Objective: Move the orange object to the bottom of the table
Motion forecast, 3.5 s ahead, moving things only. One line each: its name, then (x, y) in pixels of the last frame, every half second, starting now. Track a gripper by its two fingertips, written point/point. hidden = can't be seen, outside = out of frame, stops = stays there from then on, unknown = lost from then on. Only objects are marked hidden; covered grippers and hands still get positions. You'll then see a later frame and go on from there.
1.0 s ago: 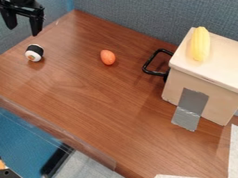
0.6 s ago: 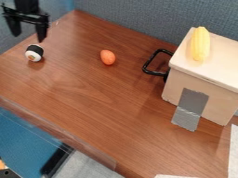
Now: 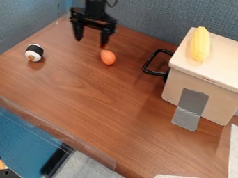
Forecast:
orange egg-shaped toy: (108, 57) (106, 57) (98, 55) (97, 55) (93, 57) (73, 59) (50, 84) (41, 97)
black robot gripper: (78, 40)/(103, 46) (91, 48)/(114, 55) (88, 54)/(112, 60) (86, 58)/(106, 62) (83, 62)/(100, 66) (63, 65)/(81, 70) (40, 89)/(58, 96) (27, 103)/(48, 111)

